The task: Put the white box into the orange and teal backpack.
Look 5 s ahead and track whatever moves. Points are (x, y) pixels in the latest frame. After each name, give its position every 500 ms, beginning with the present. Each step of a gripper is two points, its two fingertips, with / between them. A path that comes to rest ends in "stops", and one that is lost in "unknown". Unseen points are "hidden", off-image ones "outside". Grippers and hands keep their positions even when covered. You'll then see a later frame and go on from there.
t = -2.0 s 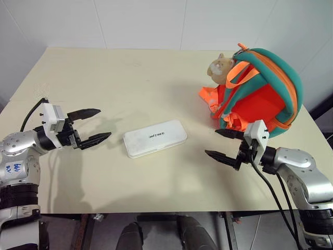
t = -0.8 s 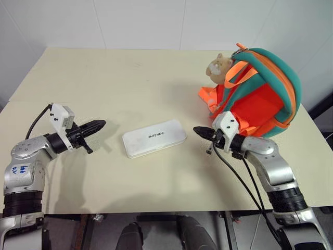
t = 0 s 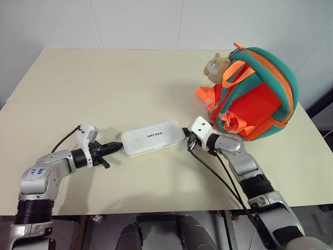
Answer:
white box: (153, 139) (156, 142) (158, 153) (161, 155) stops
left gripper: (123, 144)/(123, 145) (124, 140)/(124, 142) (125, 151)/(125, 152) (127, 155)/(127, 157) (130, 152)/(130, 154) (110, 118)/(117, 123) (105, 109)/(119, 114) (112, 128)/(118, 124) (124, 150)/(129, 141) (131, 154)/(136, 144) (135, 155)/(142, 146)
right gripper: (182, 129)/(181, 131) (187, 140)/(187, 141) (190, 151)/(190, 153) (193, 152)/(193, 154) (195, 148)/(195, 149) (210, 139)/(206, 147) (212, 134)/(201, 155) (212, 131)/(200, 150) (204, 130)/(194, 149) stops

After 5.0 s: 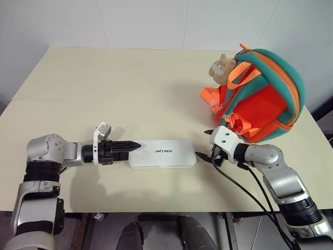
white box: (163, 154) (163, 150) (155, 132) (155, 109) (153, 106) (151, 104) (140, 102) (134, 98) (134, 97) (125, 94) (122, 92)
orange and teal backpack: (258, 95) (258, 95) (258, 95) (258, 95) (258, 95) (258, 95) (251, 95) (240, 99) (221, 126) (219, 130) (218, 130)
plush hamster zipper keychain: (221, 71) (221, 71) (221, 71) (221, 71) (221, 71) (221, 71) (213, 74) (195, 89) (177, 126) (187, 136) (186, 135)
left gripper: (135, 155)/(142, 146) (139, 151)/(146, 146) (131, 135)/(137, 130) (131, 121)/(135, 113) (132, 120)/(136, 111) (130, 119)/(134, 110) (122, 117)/(125, 108) (116, 113)/(119, 103) (114, 110)/(118, 101) (104, 106)/(107, 99) (97, 100)/(101, 99)
right gripper: (203, 132)/(195, 152) (205, 132)/(197, 153) (215, 119)/(200, 137) (237, 116)/(215, 127) (238, 101)/(214, 107) (225, 95)/(212, 97) (211, 100)/(208, 101) (193, 116)/(190, 118) (193, 160)/(192, 165) (209, 168)/(208, 173) (205, 165)/(205, 170)

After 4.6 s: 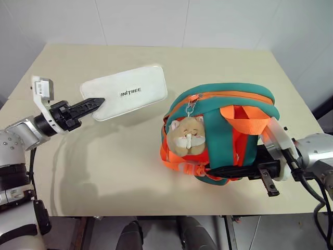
white box: (124, 93) (122, 92) (120, 91) (120, 93) (129, 100) (134, 107) (165, 114) (199, 120) hidden hidden hidden
orange and teal backpack: (219, 131) (218, 129) (216, 128) (216, 127) (216, 126) (216, 126) (216, 126) (215, 124) stops
plush hamster zipper keychain: (186, 136) (185, 135) (185, 134) (184, 133) (184, 133) (184, 134) (182, 135) (179, 133) (181, 127) (176, 125) (177, 128)
left gripper: (102, 105)/(105, 99) (96, 99)/(100, 99) (90, 93)/(94, 98) (87, 91)/(92, 100) (98, 95)/(102, 106) (104, 98)/(108, 112) (137, 104)/(138, 118) (177, 111)/(173, 124) (190, 110)/(185, 123) (184, 97)/(180, 117) (160, 84)/(166, 111)
right gripper: (207, 168)/(206, 172) (205, 165)/(204, 169) (204, 162)/(202, 166) (203, 160)/(201, 163) (202, 157)/(201, 161) (202, 156)/(200, 159) (199, 155)/(198, 158) (197, 153)/(195, 157) stops

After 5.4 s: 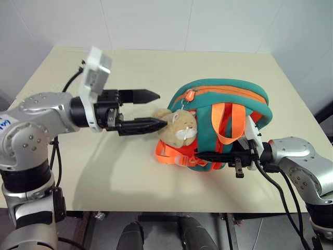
orange and teal backpack: (214, 123) (214, 122) (214, 121) (214, 121) (214, 119) (209, 119) stops
plush hamster zipper keychain: (177, 128) (180, 128) (179, 123) (178, 118) (173, 107) (149, 97) (132, 107) (133, 128) (137, 134) (141, 131) (143, 133)
left gripper: (160, 97)/(168, 123) (172, 115)/(184, 142) (173, 111)/(183, 132) (173, 108)/(181, 122) (168, 98)/(175, 108) (145, 86)/(151, 97) (130, 99)/(135, 107) (132, 121)/(135, 129) (137, 127)/(140, 135) (134, 118)/(138, 131) (127, 110)/(133, 130)
right gripper: (196, 152)/(194, 155) (196, 150)/(195, 154) (195, 150)/(194, 153) (195, 149)/(193, 153) (195, 149)/(194, 153) (198, 147)/(196, 151) (199, 146)/(198, 150) (200, 146)/(198, 150) (201, 145)/(199, 149) (211, 140)/(206, 155) (225, 134)/(213, 165)

